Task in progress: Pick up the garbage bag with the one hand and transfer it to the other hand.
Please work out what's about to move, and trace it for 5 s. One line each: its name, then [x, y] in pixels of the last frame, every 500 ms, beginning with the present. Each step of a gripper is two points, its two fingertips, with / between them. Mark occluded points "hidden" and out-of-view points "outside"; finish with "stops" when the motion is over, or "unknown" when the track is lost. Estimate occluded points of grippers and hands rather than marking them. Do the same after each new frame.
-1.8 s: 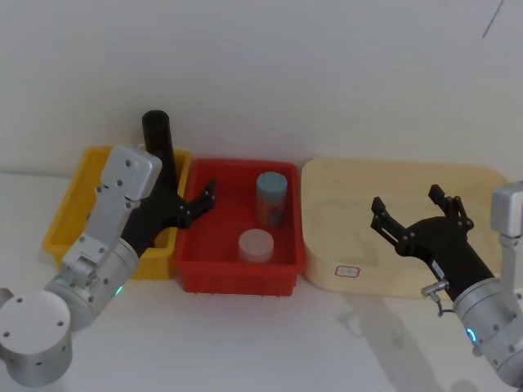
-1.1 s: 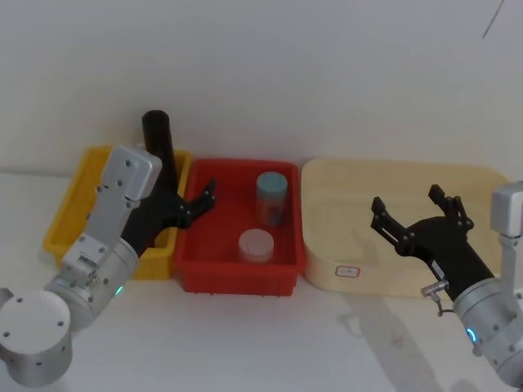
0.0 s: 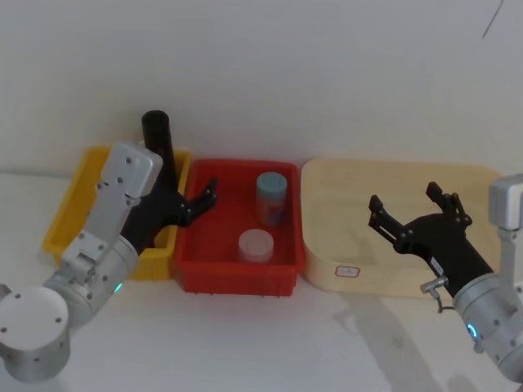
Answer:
robot's left gripper: [167, 148]/[218, 178] [143, 99]/[196, 131] [58, 82]/[115, 111] [40, 113]/[93, 139] [57, 144]/[104, 170] [74, 154]/[118, 179] [96, 157]/[138, 182] [110, 160]/[149, 184] [120, 166]/[157, 190] stops
robot's right gripper: [374, 197]/[429, 183] [349, 168]/[401, 153] [308, 160]/[356, 145] [288, 169]/[335, 155] [268, 186]/[313, 172] [254, 193]/[299, 177] [249, 192]/[294, 176] [249, 196]/[292, 180] [249, 197]/[292, 181] [248, 201]/[290, 186] [244, 219]/[285, 203]

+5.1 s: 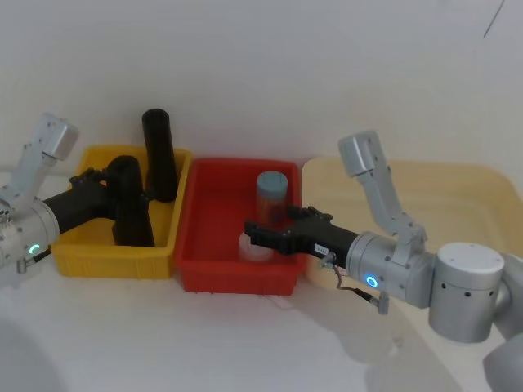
black garbage bag roll: [129, 204] [129, 204] [129, 204] [129, 204] [129, 204] [129, 204] [129, 204] [125, 202] [124, 202] [123, 193] [130, 174]
pink-lidded toothpick jar: [256, 254] [256, 254] [256, 254] [256, 254] [256, 254] [258, 251] [258, 251] [258, 251] [258, 251] [258, 244] [268, 219]
robot's left gripper: [118, 167]/[155, 190] [117, 167]/[155, 190] [117, 167]/[155, 190] [117, 167]/[155, 190] [117, 167]/[155, 190] [117, 167]/[155, 190] [117, 167]/[155, 190] [124, 171]/[149, 186] [128, 173]/[145, 184] [127, 166]/[142, 174] [133, 146]/[148, 154]
robot's right gripper: [245, 222]/[285, 205] [244, 231]/[283, 213] [239, 237]/[277, 220] [238, 244]/[275, 227] [238, 241]/[273, 225] [243, 237]/[268, 226] [243, 237]/[268, 226] [243, 237]/[268, 226] [243, 237]/[268, 226] [243, 232]/[268, 221] [249, 208]/[274, 197]

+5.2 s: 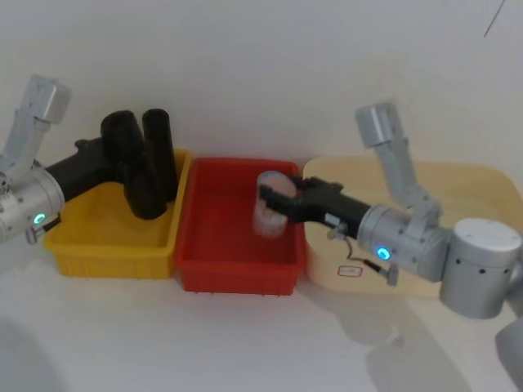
black garbage bag roll: [134, 165] [183, 132] [233, 100] [282, 100] [323, 108] [334, 116] [346, 123] [351, 128] stops
pink-lidded toothpick jar: [274, 207] [333, 182] [393, 158] [396, 194] [387, 235] stops
robot's left gripper: [138, 133]/[153, 142] [168, 92]/[183, 100] [231, 62]/[245, 69] [298, 59]/[311, 65] [329, 77]/[342, 84] [337, 85]/[350, 93] [355, 88]/[367, 96] [366, 93]/[379, 102] [368, 98]/[380, 108] [367, 94]/[380, 104] [367, 92]/[380, 101]
robot's right gripper: [260, 187]/[287, 176] [327, 131]/[357, 123] [389, 126]/[420, 120] [399, 149]/[430, 146] [393, 159]/[439, 156] [379, 162]/[425, 154] [341, 165]/[385, 146] [326, 161]/[369, 139] [328, 155]/[372, 133] [325, 154]/[368, 134] [332, 150]/[357, 138]

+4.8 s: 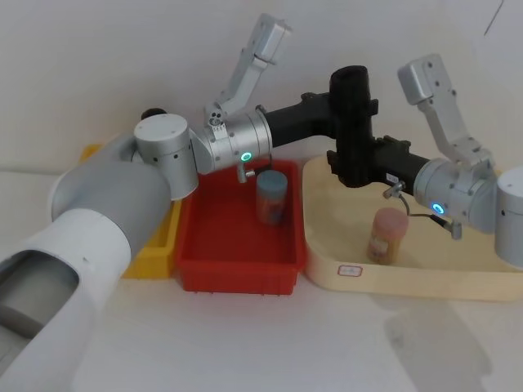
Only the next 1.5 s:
black garbage bag roll: [352, 127] [351, 127] [354, 126] [403, 123]
robot's left gripper: [367, 93]/[380, 102] [366, 91]/[380, 101] [360, 86]/[388, 106] [357, 84]/[390, 108]
robot's right gripper: [328, 152]/[362, 136] [332, 150]/[356, 139] [336, 149]/[360, 138] [376, 142]/[402, 134]

